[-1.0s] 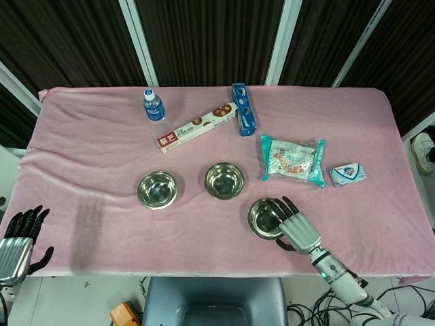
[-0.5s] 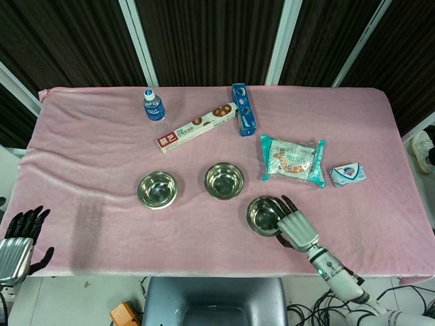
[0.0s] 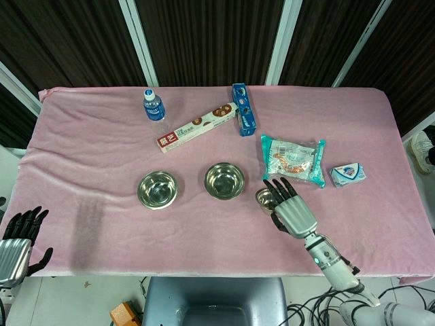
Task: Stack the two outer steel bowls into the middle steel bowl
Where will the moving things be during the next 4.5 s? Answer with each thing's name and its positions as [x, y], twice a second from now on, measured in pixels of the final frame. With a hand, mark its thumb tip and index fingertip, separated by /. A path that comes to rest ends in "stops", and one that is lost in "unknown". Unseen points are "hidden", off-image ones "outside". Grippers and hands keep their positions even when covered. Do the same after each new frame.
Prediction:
steel bowl: [275, 202] [243, 160] [230, 176] [224, 183] stops
steel bowl: [158, 190] [158, 190] [158, 190] [158, 190] [158, 190] [158, 190] [160, 190] [172, 170] [213, 179] [223, 183]
left robot hand: [51, 249]/[48, 211] [46, 248]/[41, 210] [48, 248]/[44, 210] [68, 245]/[68, 208] [116, 230]/[122, 195] [145, 217]/[152, 187] [156, 202]/[158, 181] [169, 189]/[169, 161] [206, 195]/[209, 168] [207, 202]/[216, 175]
right robot hand: [272, 213]/[264, 181] [232, 173]/[224, 139] [220, 183]/[213, 153] [257, 195]/[249, 165] [339, 223]/[341, 188] [356, 227]/[362, 191] [362, 228]/[368, 191] [365, 228]/[373, 190] [368, 228]/[377, 190] [370, 229]/[379, 190]

